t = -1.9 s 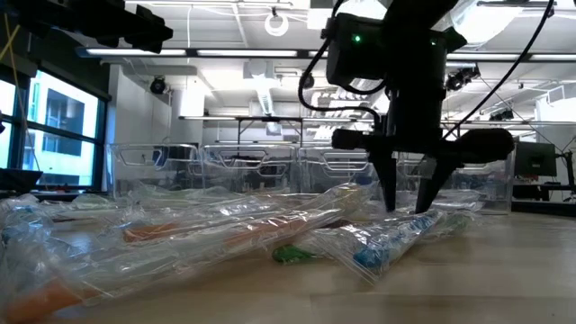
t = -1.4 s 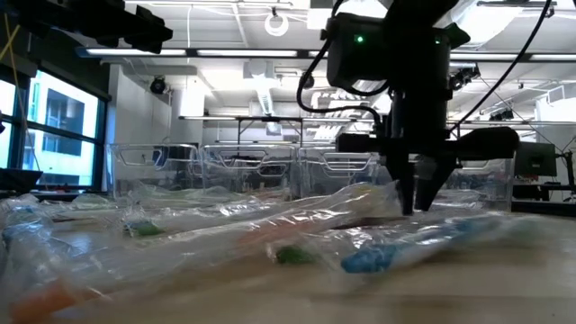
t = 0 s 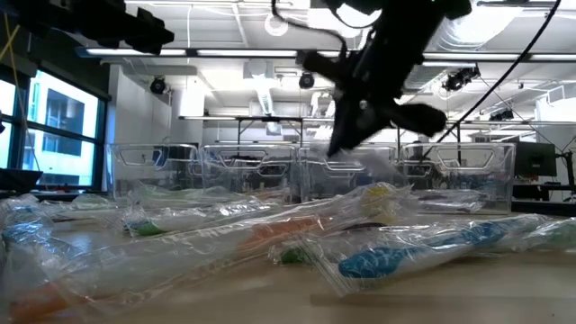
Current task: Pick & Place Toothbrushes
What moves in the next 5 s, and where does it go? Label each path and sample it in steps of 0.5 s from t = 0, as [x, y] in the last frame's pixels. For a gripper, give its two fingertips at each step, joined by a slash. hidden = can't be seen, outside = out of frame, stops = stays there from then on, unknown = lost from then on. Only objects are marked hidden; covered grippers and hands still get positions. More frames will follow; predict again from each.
wrapped purple toothbrush: [358, 162] [365, 120] [378, 103] [399, 121] [417, 142] [428, 167] [433, 185] [435, 193] stops
robot's left gripper: [172, 37]/[155, 31] [174, 40]/[157, 34] [174, 40]/[158, 34] [182, 52]/[170, 49] [182, 53]/[171, 50] [184, 58]/[175, 56] stops
robot's right gripper: [334, 155]/[335, 155] [336, 91]/[337, 91] [392, 95]/[393, 96] [408, 110]/[409, 110] [416, 145]/[417, 145] [426, 167]/[427, 167] [423, 182]/[424, 182] [416, 182]/[422, 182] [404, 148]/[415, 152] [383, 73]/[386, 80] [379, 66]/[380, 68]

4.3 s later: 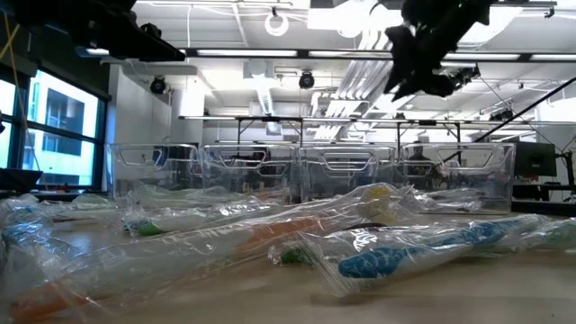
robot's left gripper: [184, 58]/[175, 56] [184, 58]/[175, 56] [184, 58]/[175, 56] [183, 59]/[174, 57] [182, 62]/[173, 58] [166, 82]/[152, 79] [166, 112]/[148, 104] [183, 112]/[172, 107] [160, 116]/[144, 115] [126, 139]/[102, 140] [129, 145]/[105, 146]
robot's right gripper: [386, 95]/[392, 102] [382, 57]/[383, 62] [374, 66]/[375, 68] [358, 32]/[358, 35] [357, 24]/[358, 27] [342, 45]/[344, 47] [340, 60]/[341, 61] [340, 60]/[341, 62] [337, 56]/[338, 57] stops

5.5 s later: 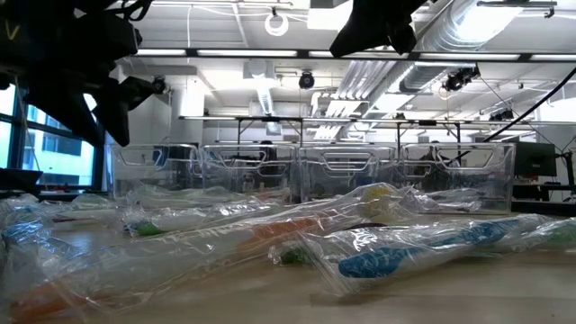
wrapped green toothbrush: [151, 202] [151, 202] [151, 202] [151, 202] [151, 202] [151, 202] [161, 199] [179, 176] [208, 127] [240, 73] [272, 18]
robot's left gripper: [126, 144]/[100, 143] [123, 159]/[99, 160] [120, 165]/[95, 165] [118, 167]/[94, 166] [110, 206]/[88, 208] [105, 215]/[86, 216] [97, 215]/[94, 216] [121, 190]/[119, 190] [168, 135]/[167, 135] [238, 94]/[237, 93] [265, 40]/[265, 39]
robot's right gripper: [334, 53]/[335, 54] [334, 53]/[335, 54] [334, 53]/[335, 54] [334, 53]/[335, 54] [334, 53]/[335, 54] [334, 53]/[335, 54] [334, 53]/[335, 54] [334, 53]/[335, 54] [342, 36]/[343, 38] [366, 37]/[367, 38] outside/[338, 2]

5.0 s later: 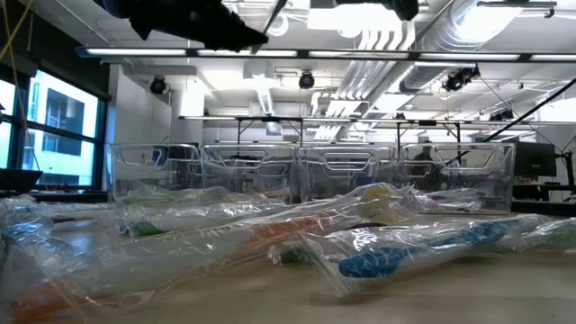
wrapped green toothbrush: [272, 18] [273, 15] [272, 13] [272, 13] [272, 13] [266, 44] [224, 110] [170, 159] [162, 171] [163, 178] [164, 186]
robot's left gripper: [265, 40]/[265, 39] [267, 36]/[266, 36] [267, 32]/[266, 32] [267, 33]/[266, 32] [267, 33]/[266, 32] [259, 63]/[258, 63] [198, 133]/[198, 133] [158, 152]/[158, 152] [150, 177]/[150, 177] [154, 179]/[155, 180] [154, 179]/[156, 180]
robot's right gripper: outside/[338, 2] outside outside outside outside outside/[297, 2] outside/[307, 9] [303, 4]/[309, 15] stops

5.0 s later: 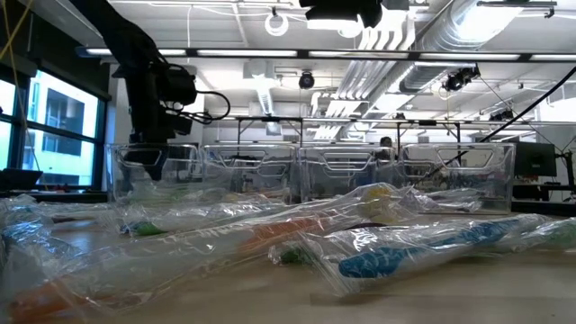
robot's left gripper: [154, 179]/[156, 180] [181, 165]/[181, 167] [199, 87]/[198, 88] [162, 65]/[159, 66] [119, 85]/[115, 85] [85, 127]/[81, 125] [64, 139]/[62, 135] [74, 140]/[70, 135] [60, 176]/[55, 176] [74, 181]/[66, 181] [63, 183]/[54, 181]
robot's right gripper: [303, 5]/[309, 16] [303, 5]/[309, 16] [303, 5]/[309, 16] [303, 5]/[309, 17] [303, 6]/[309, 17] [303, 6]/[309, 17] [305, 10]/[311, 21] [306, 13]/[312, 24] [307, 15]/[312, 26] [307, 16]/[313, 27] [309, 23]/[315, 33]

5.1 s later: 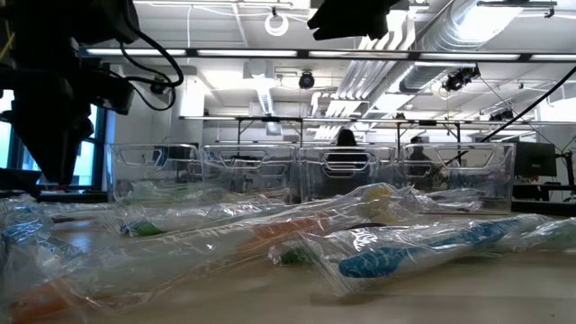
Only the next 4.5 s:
wrapped blue toothbrush: [79, 211] [79, 211] [79, 210] [78, 210] [82, 206] [120, 166] [199, 76] hidden hidden hidden
robot's left gripper: [66, 183]/[57, 180] [80, 197]/[78, 199] [64, 220]/[62, 226] [62, 222]/[58, 227] [62, 225]/[62, 225] [125, 176]/[124, 176] [237, 38]/[236, 38] outside outside outside
robot's right gripper: [311, 27]/[317, 36] [311, 26]/[317, 36] [311, 27]/[317, 37] [311, 27]/[317, 36] [311, 27]/[317, 36] [312, 22]/[317, 32] outside outside outside outside

